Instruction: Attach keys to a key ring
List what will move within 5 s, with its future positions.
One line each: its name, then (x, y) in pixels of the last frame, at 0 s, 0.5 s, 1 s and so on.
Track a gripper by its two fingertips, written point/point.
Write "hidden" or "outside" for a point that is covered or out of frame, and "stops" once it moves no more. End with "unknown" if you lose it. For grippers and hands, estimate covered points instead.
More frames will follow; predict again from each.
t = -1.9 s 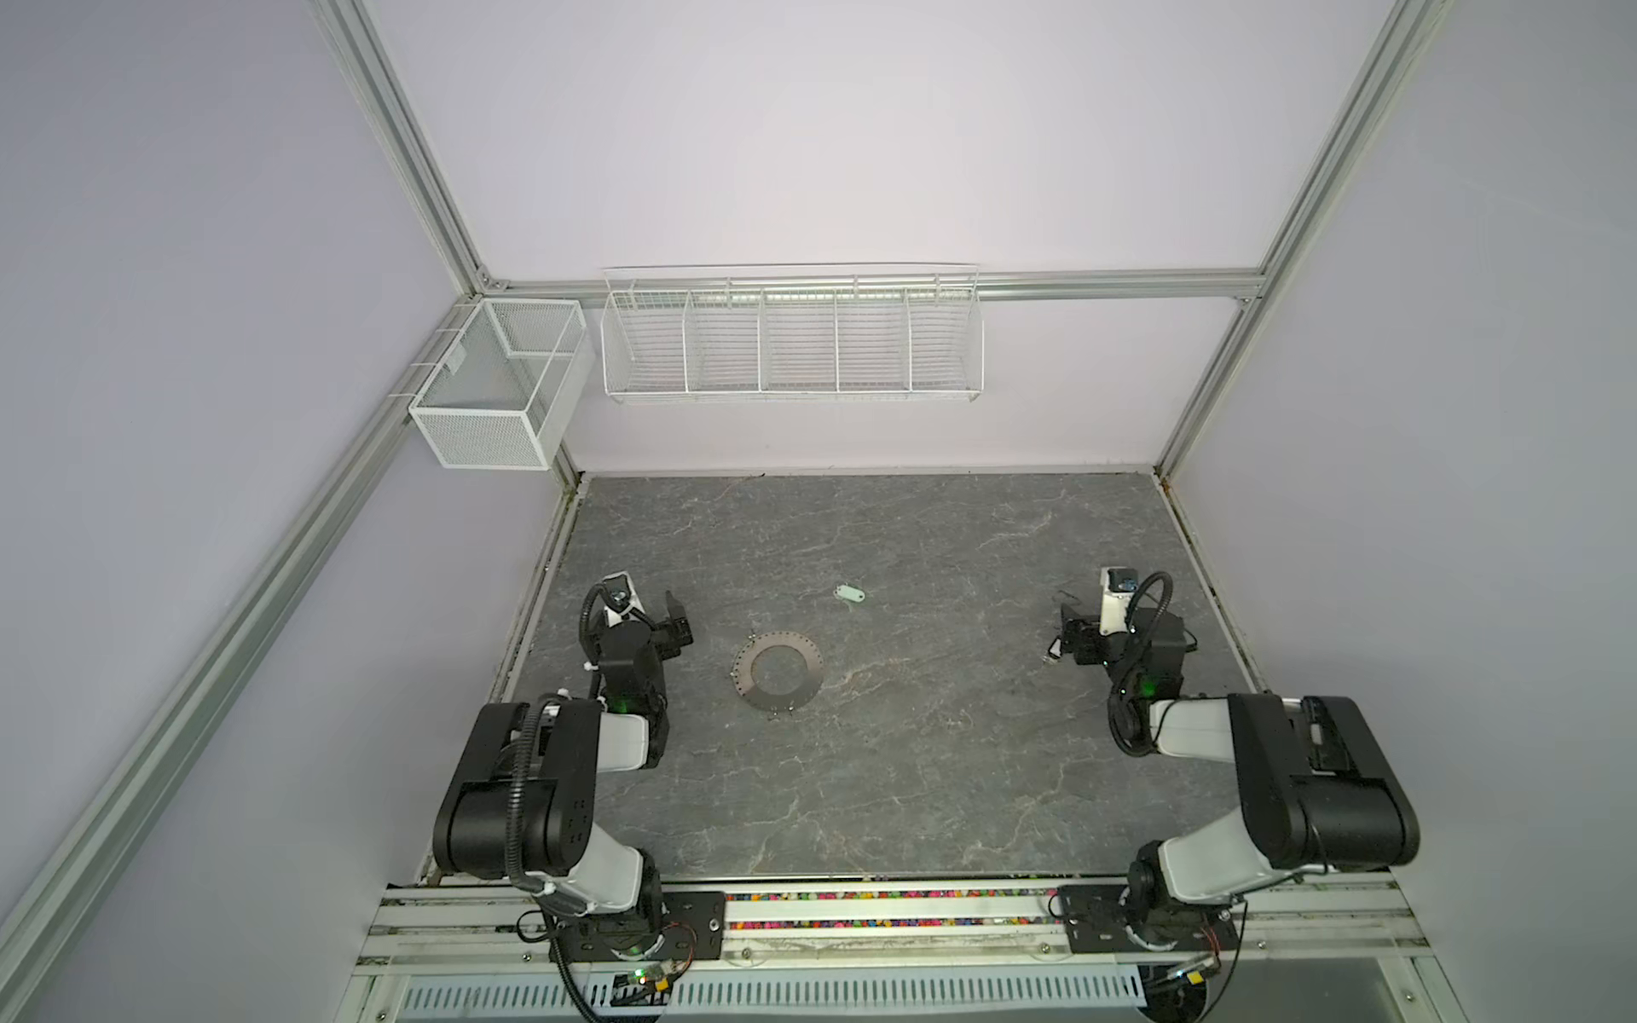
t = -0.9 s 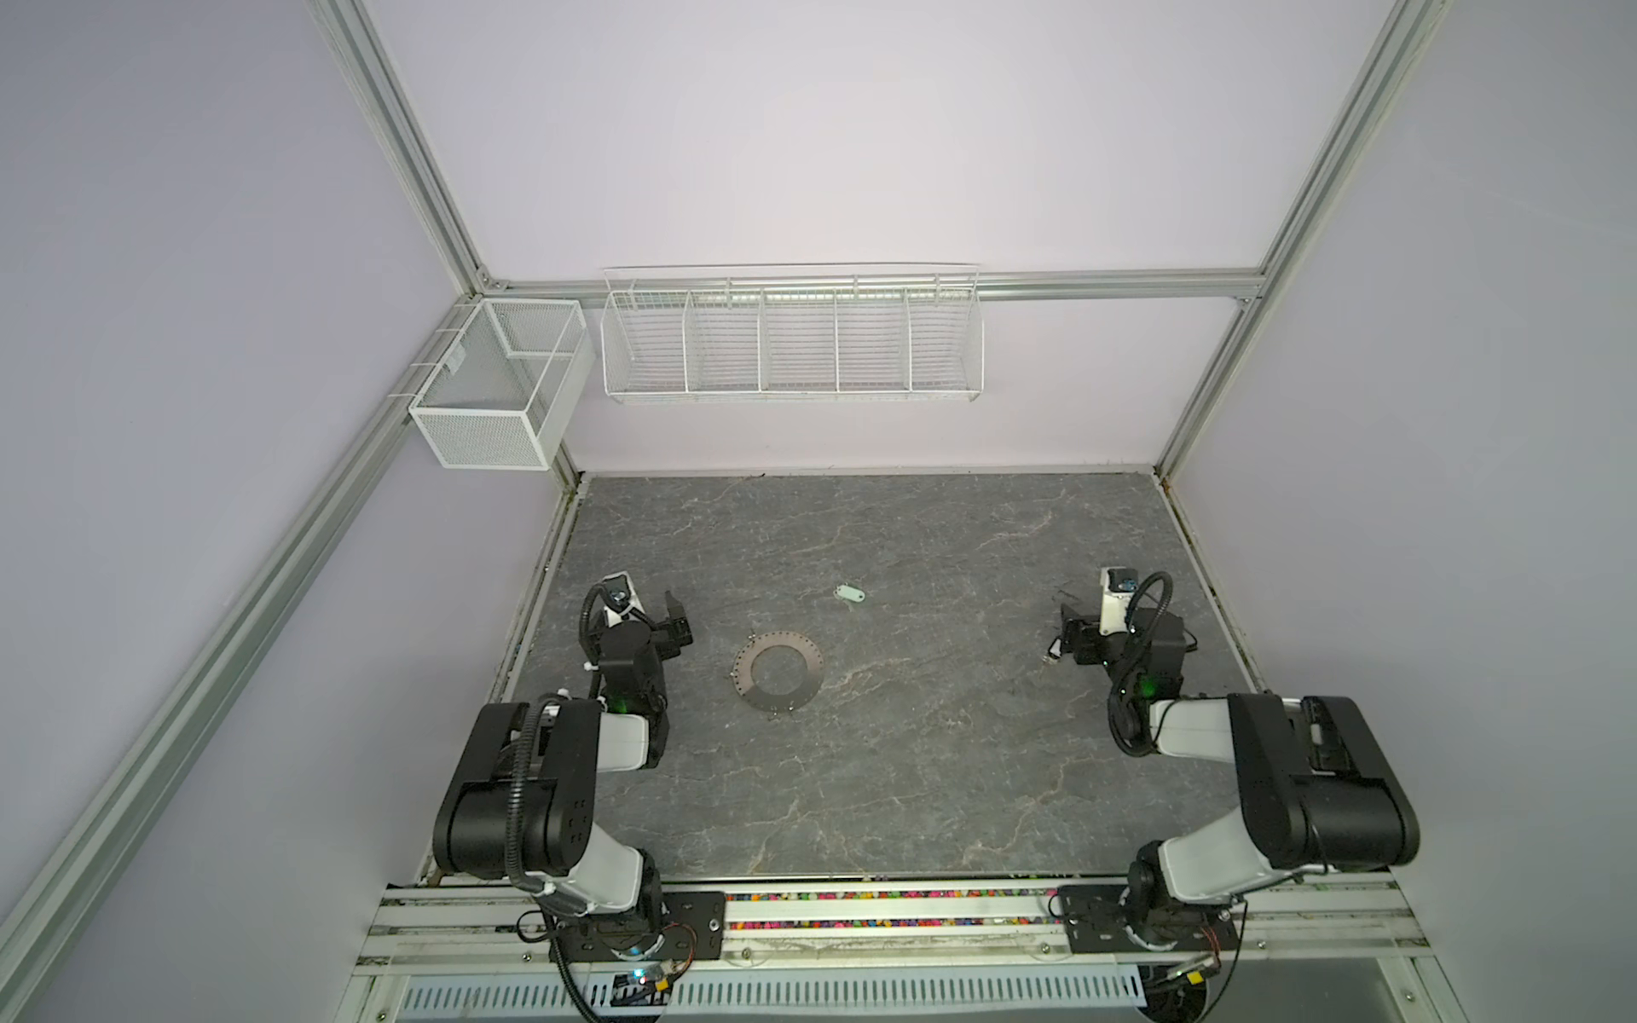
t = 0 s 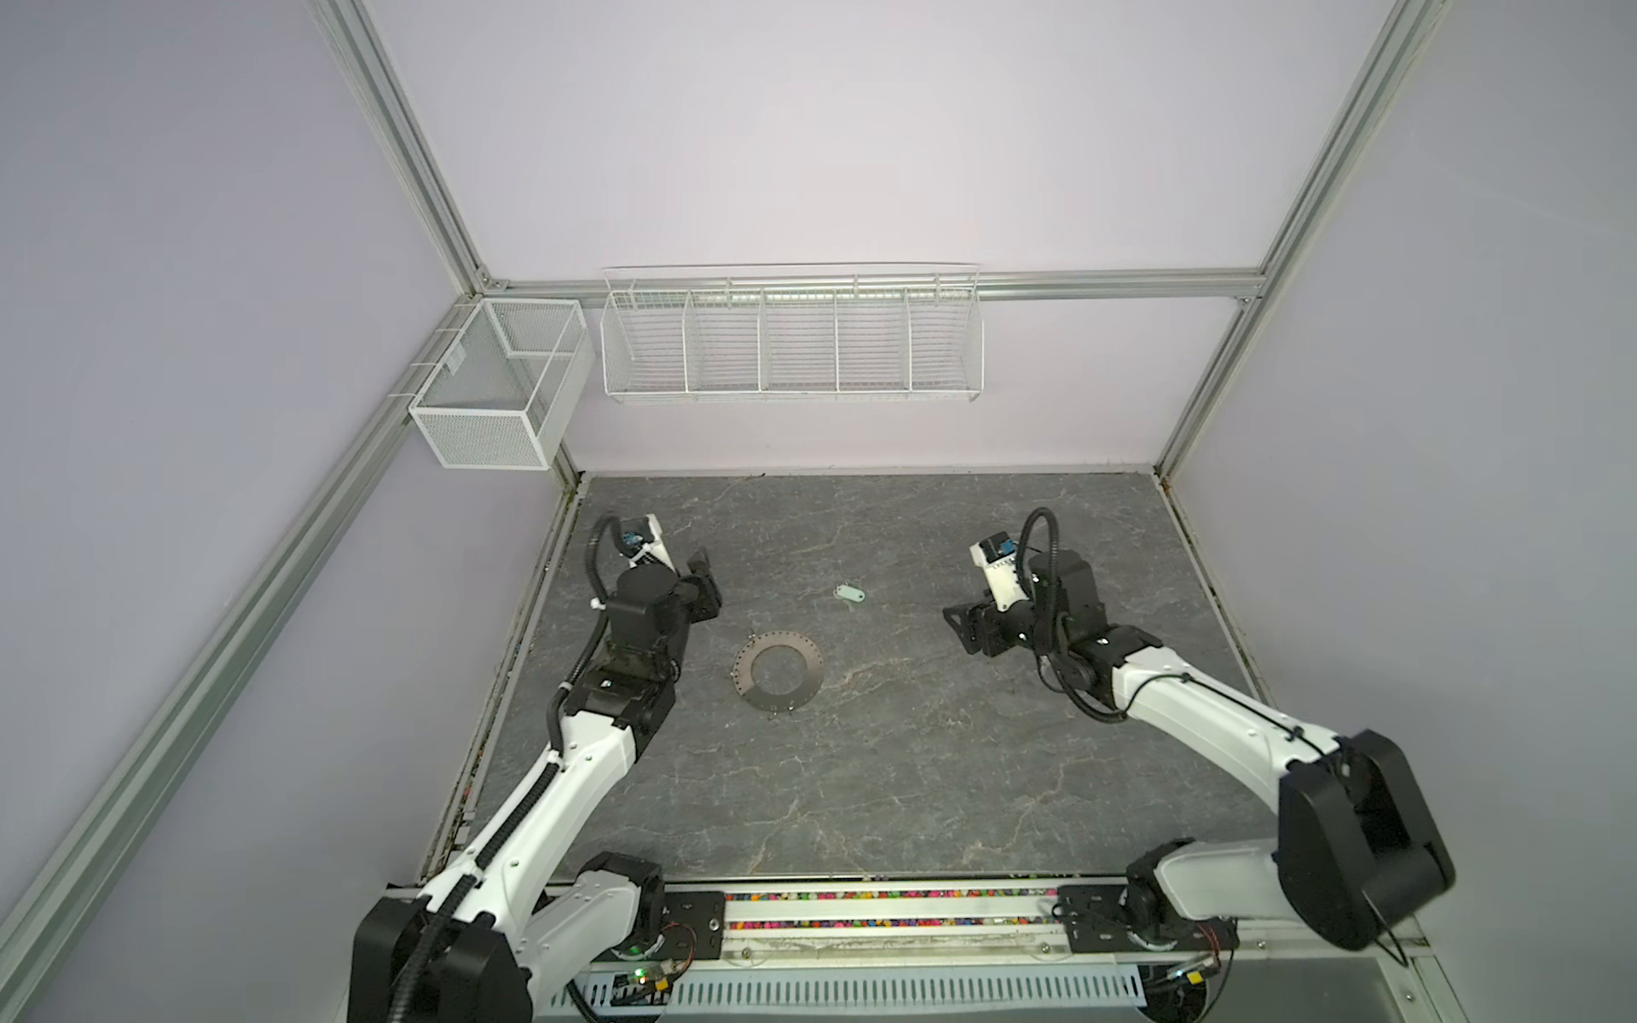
metal ring plate with small key rings: (778, 670) (778, 670) (778, 670) (778, 670) (778, 670) (778, 670) (790, 668) (852, 658) (897, 652) (911, 664) (909, 683)
robot's left gripper: (655, 563)/(697, 551) (730, 608)/(742, 605) (744, 621)/(753, 619) (747, 635)/(753, 634) (750, 631)/(753, 631) (751, 634)/(752, 633) (771, 626)/(772, 626) (854, 603)/(855, 603) (884, 627)/(885, 628) (906, 643)/(906, 644) (915, 642)/(915, 643)
robot's right gripper: (949, 611)/(987, 594) (902, 622)/(916, 615) (904, 637)/(915, 631) (897, 644)/(906, 639) (893, 646)/(902, 642) (892, 647)/(901, 642) (899, 643)/(907, 638) (929, 602)/(934, 594) (935, 645)/(940, 624) (922, 660)/(924, 639) (920, 660)/(921, 643)

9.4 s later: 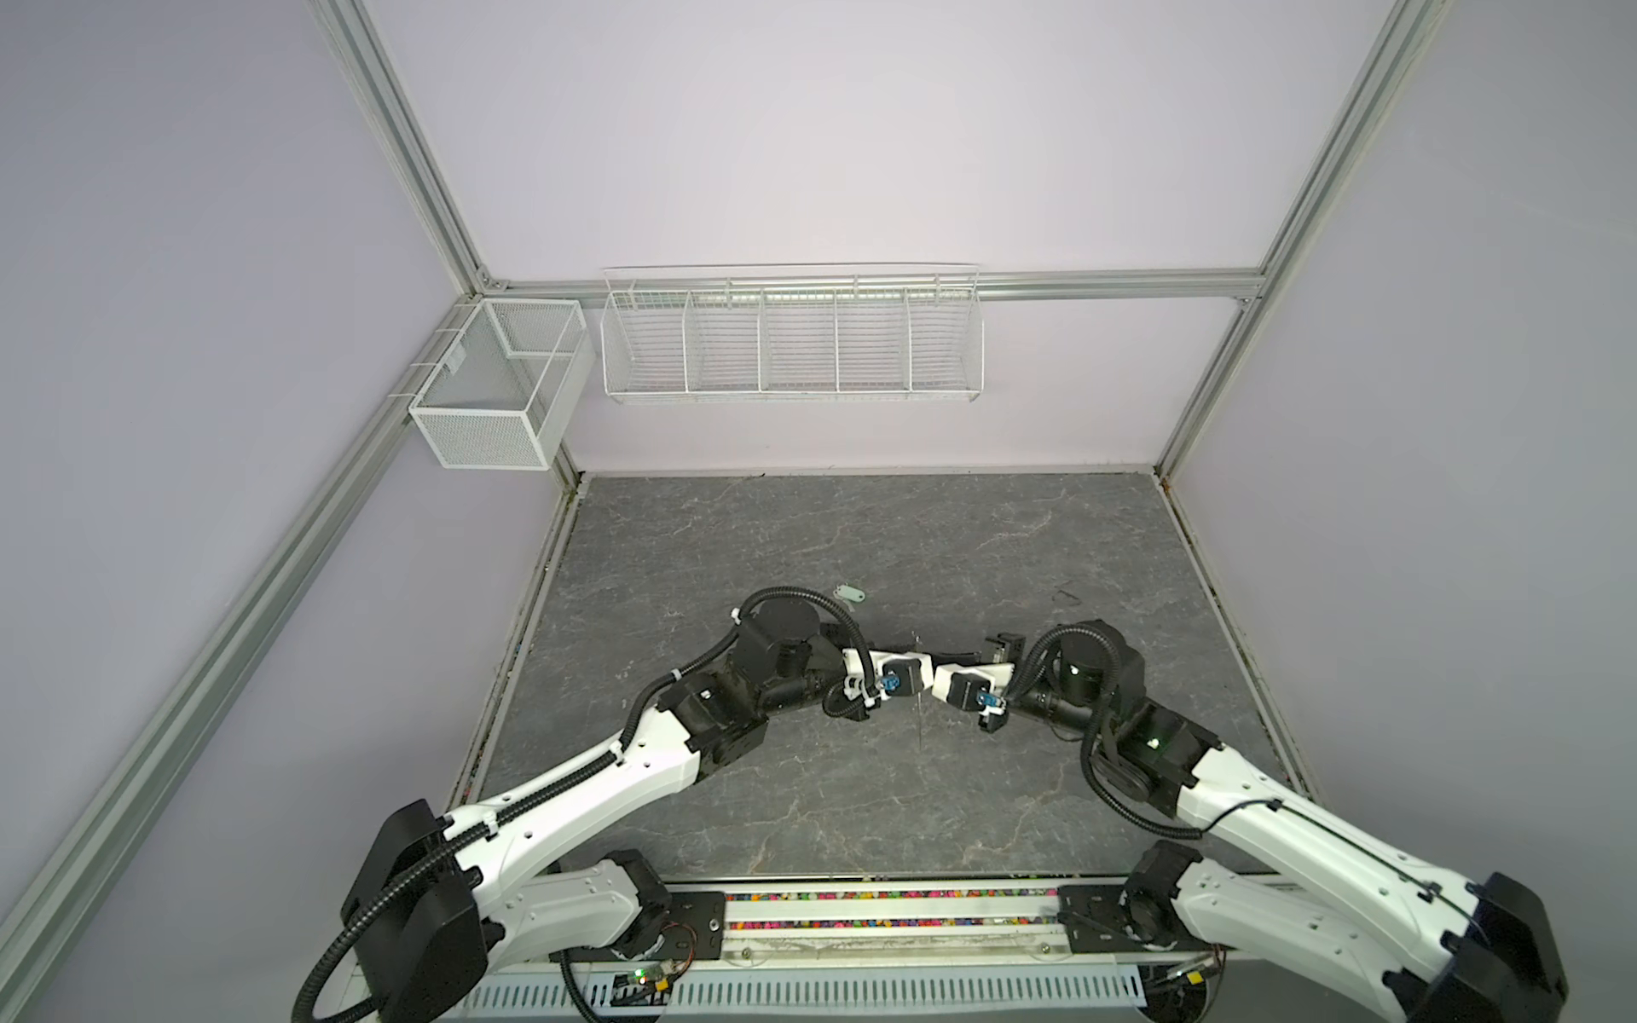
robot's right gripper: (924, 658)/(924, 656) (924, 659)/(924, 656) (960, 648)/(969, 626) (950, 658)/(957, 638) (940, 656)/(946, 637) (941, 650)/(946, 634) (938, 650)/(939, 643) (936, 646)/(937, 644) (931, 636)/(932, 634) (927, 642)/(927, 640) (934, 648)/(940, 629)

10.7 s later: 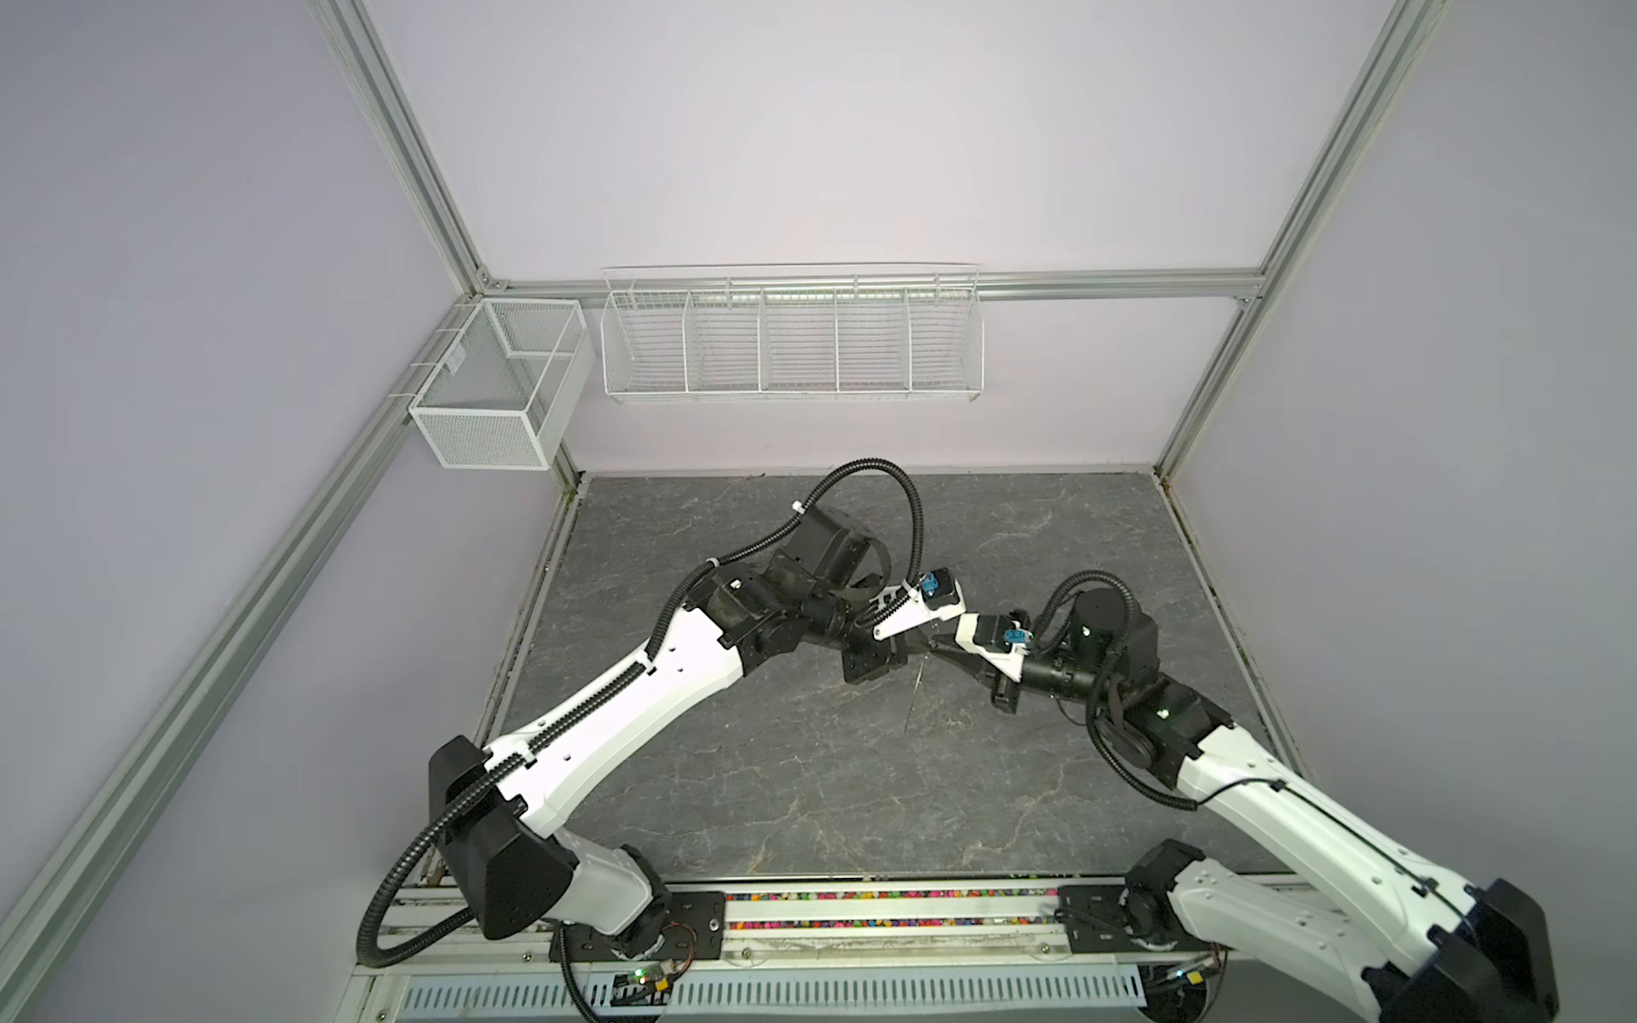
robot's left gripper: (926, 646)/(927, 647) (927, 640)/(929, 647) (911, 621)/(918, 650) (893, 640)/(901, 665) (911, 635)/(916, 652) (917, 644)/(917, 646) (920, 631)/(920, 633) (920, 648)/(920, 649) (919, 649)/(920, 650) (920, 649)/(920, 650) (900, 628)/(905, 658)

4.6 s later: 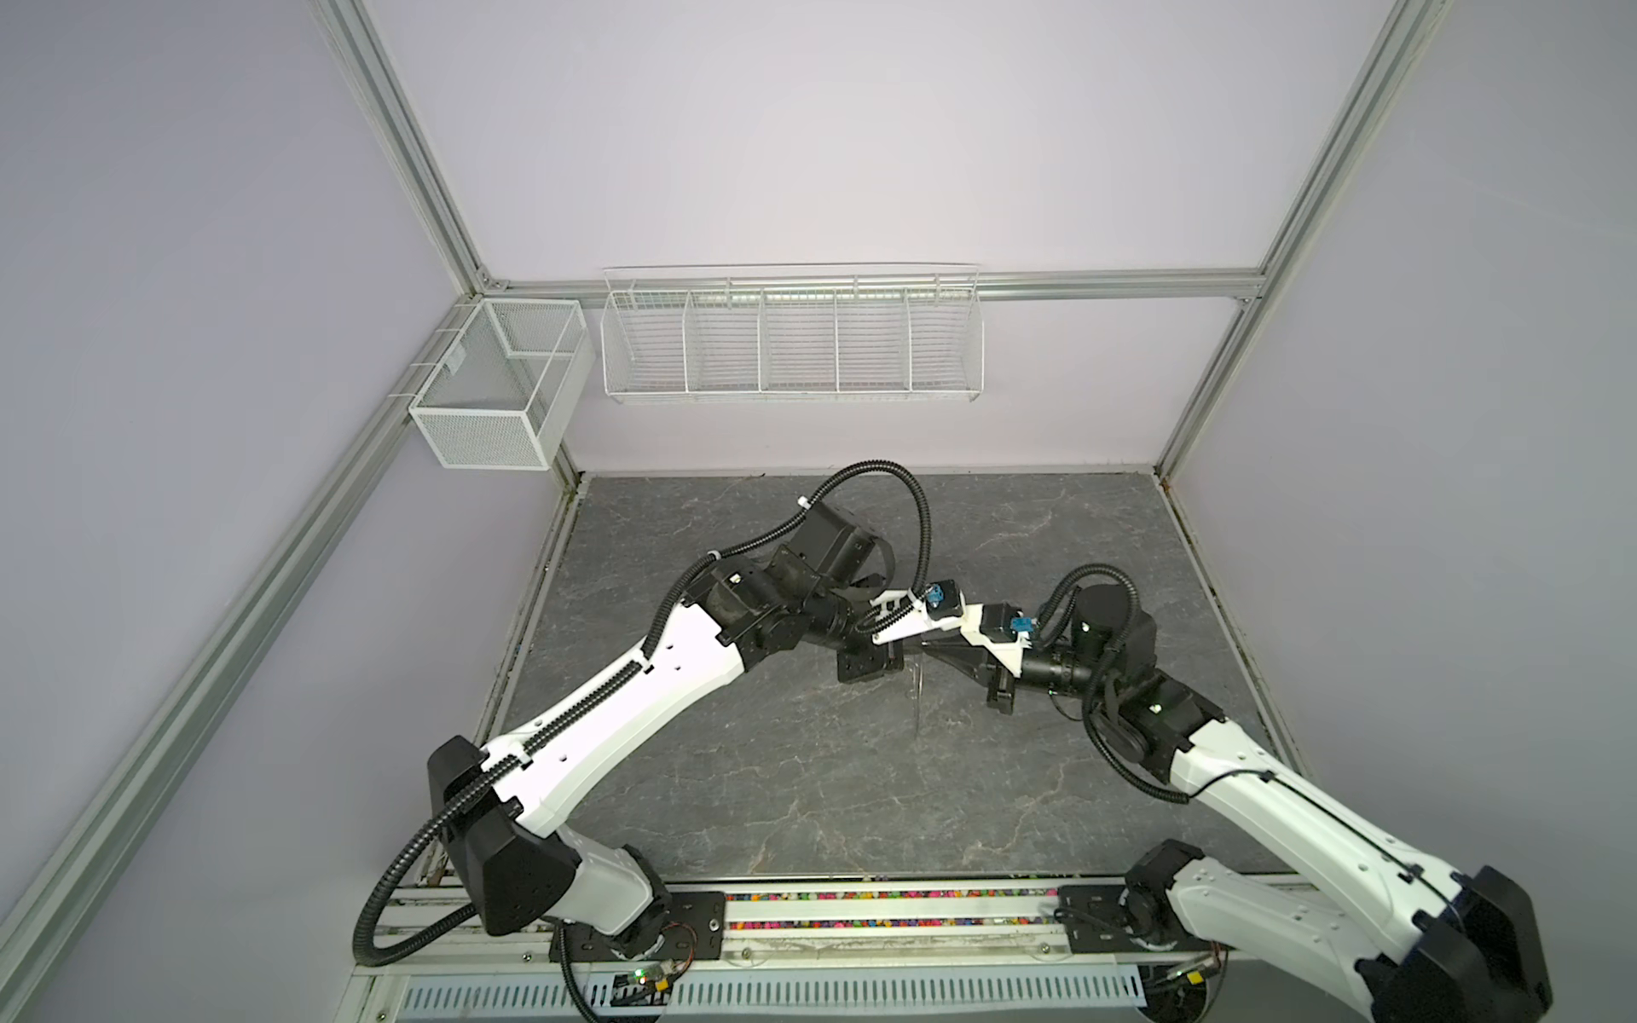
robot's left gripper: (921, 648)/(921, 650) (882, 622)/(890, 652) (901, 624)/(906, 643) (911, 626)/(915, 640) (917, 633)/(917, 635) (920, 610)/(920, 611) (915, 633)/(915, 634) (918, 637)/(918, 638) (905, 628)/(909, 647) (895, 627)/(898, 641) (910, 622)/(912, 634)
robot's right gripper: (924, 649)/(924, 647) (923, 642)/(923, 640) (923, 635)/(923, 633) (923, 635)/(923, 633) (923, 640)/(925, 629) (938, 644)/(948, 615) (932, 643)/(937, 624) stops

